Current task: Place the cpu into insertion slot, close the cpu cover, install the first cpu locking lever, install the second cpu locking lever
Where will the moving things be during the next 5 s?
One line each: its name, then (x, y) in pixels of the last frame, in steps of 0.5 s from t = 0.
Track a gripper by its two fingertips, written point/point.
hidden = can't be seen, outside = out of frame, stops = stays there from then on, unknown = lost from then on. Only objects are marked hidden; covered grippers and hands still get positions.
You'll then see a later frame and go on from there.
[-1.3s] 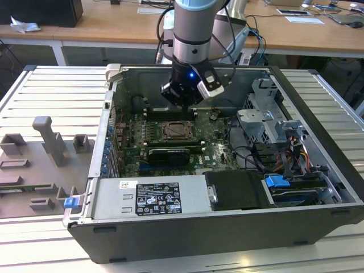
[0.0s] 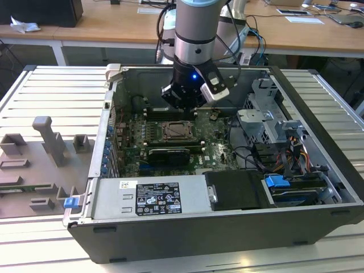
gripper: (186, 124)/(186, 124) (188, 131)/(187, 131) (187, 135)/(187, 135) (186, 138)/(186, 138) (183, 140)/(183, 140) (176, 142)/(176, 142) (172, 144)/(172, 144) (171, 147)/(170, 147) (169, 147)/(168, 147) (164, 147)/(164, 147) (164, 147)/(164, 147)

